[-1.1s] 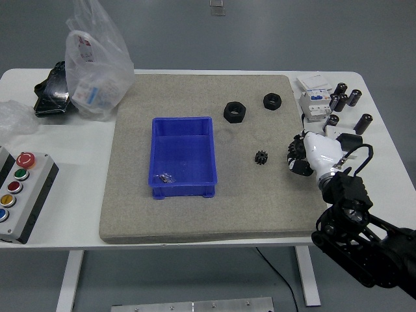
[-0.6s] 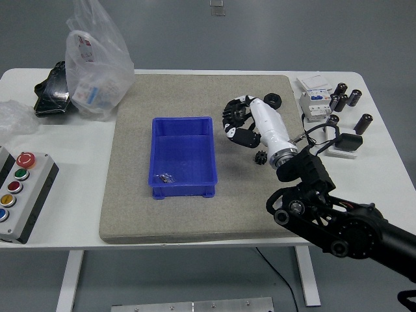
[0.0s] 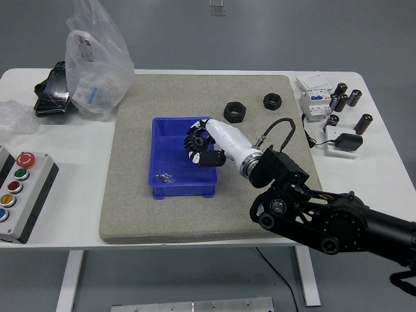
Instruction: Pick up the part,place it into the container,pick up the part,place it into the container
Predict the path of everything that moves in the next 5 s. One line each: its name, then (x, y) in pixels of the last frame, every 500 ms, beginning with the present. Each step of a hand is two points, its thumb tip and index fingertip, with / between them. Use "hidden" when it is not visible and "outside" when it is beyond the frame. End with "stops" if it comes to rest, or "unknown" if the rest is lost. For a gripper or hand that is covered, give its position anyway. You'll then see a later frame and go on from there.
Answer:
large black gear: (196, 143) (193, 144) (194, 146) (159, 144) stops
small black gear: hidden hidden hidden hidden (261, 157) (261, 157) (256, 147) (214, 138) (177, 147) (159, 160) (157, 159)
white and black robot hand: (190, 153)/(189, 131) (187, 154)/(185, 133) (189, 155)/(187, 133) (189, 157)/(189, 127) (246, 146)/(248, 118) (254, 161)/(255, 141) (252, 154)/(253, 139) (212, 147)/(210, 130) (189, 151)/(184, 129) (200, 150)/(195, 125) (254, 134)/(257, 115)

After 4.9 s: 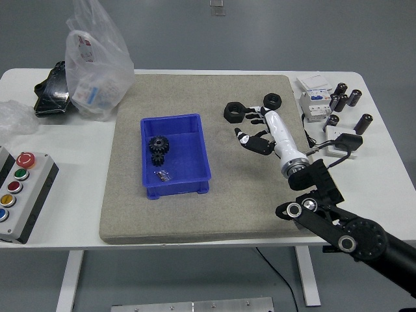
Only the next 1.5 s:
white and black robot hand: (237, 130)/(242, 111) (322, 149)/(317, 133) (351, 139)/(352, 116) (352, 133)/(355, 110)

